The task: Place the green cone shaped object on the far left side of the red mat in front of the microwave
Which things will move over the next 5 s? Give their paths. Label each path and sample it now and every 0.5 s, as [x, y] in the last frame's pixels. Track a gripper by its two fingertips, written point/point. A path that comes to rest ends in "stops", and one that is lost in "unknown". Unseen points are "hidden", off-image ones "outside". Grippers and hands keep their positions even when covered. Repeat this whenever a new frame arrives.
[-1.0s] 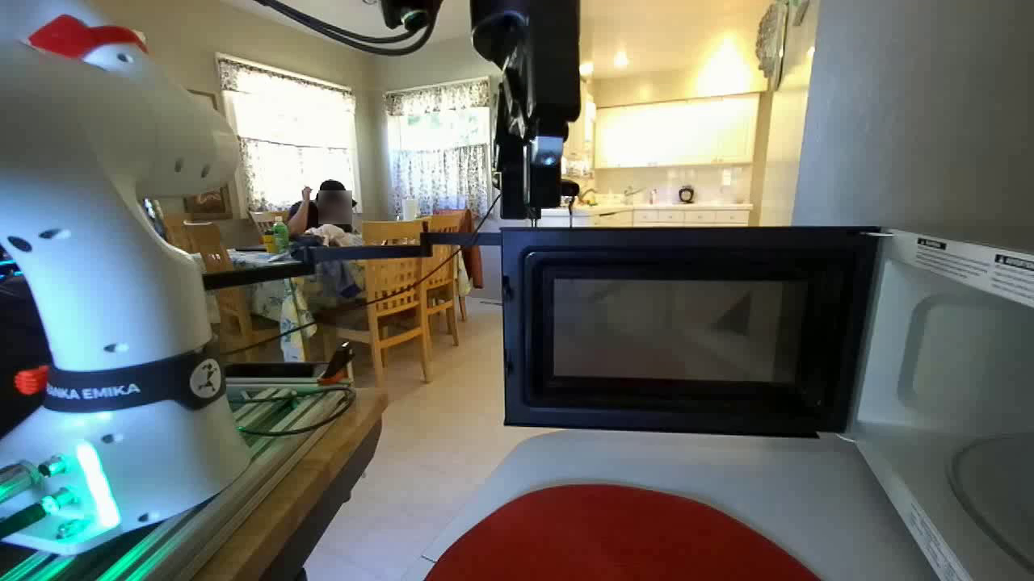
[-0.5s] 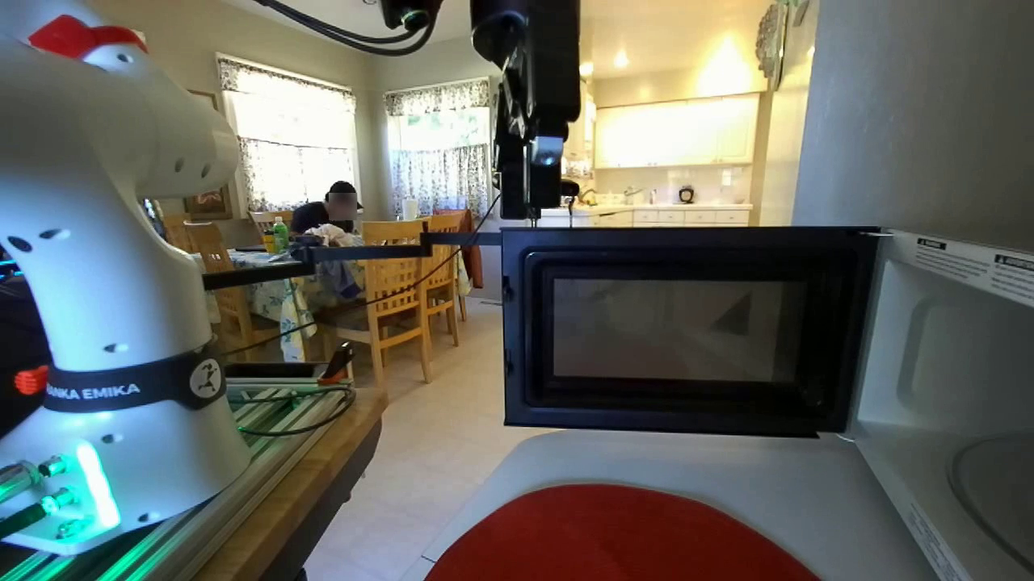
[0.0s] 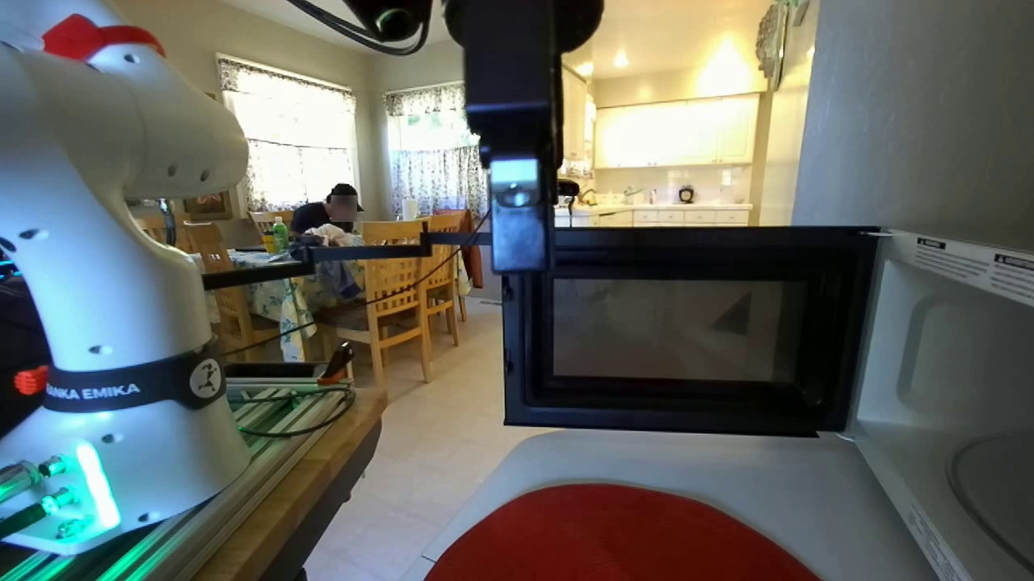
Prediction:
gripper: [523, 275]/[537, 275] [536, 526]/[611, 422] outside/[615, 568] outside outside outside outside outside outside outside outside

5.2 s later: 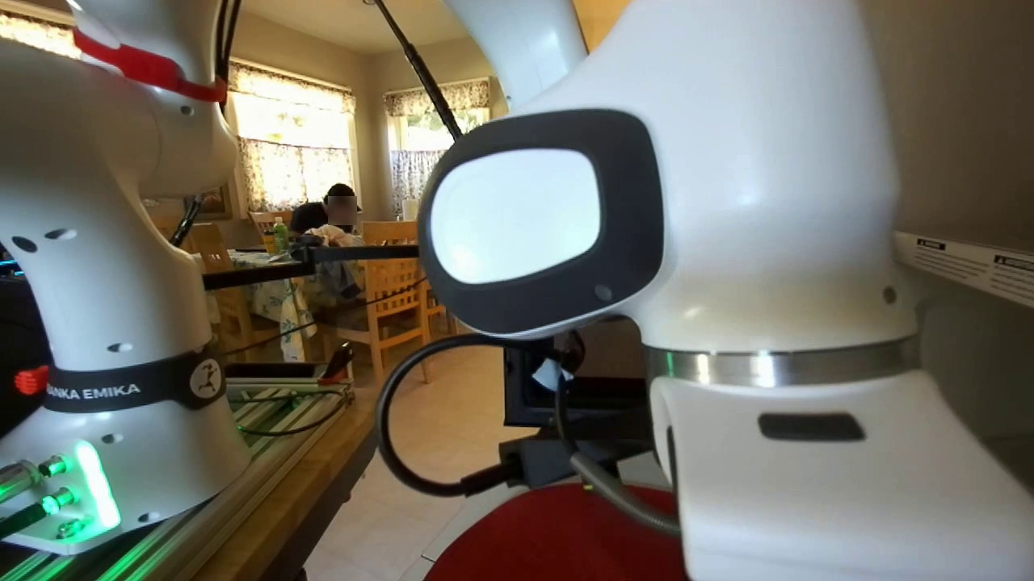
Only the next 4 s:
green cone: hidden hidden [737, 529] [680, 490] [647, 488] [622, 506] [617, 518] stops
gripper: outside outside [752, 513]/[765, 493] [693, 467]/[696, 451] [662, 467]/[661, 451] [632, 485]/[631, 468] [623, 501]/[622, 481] [635, 501]/[631, 451] [625, 469]/[623, 415]

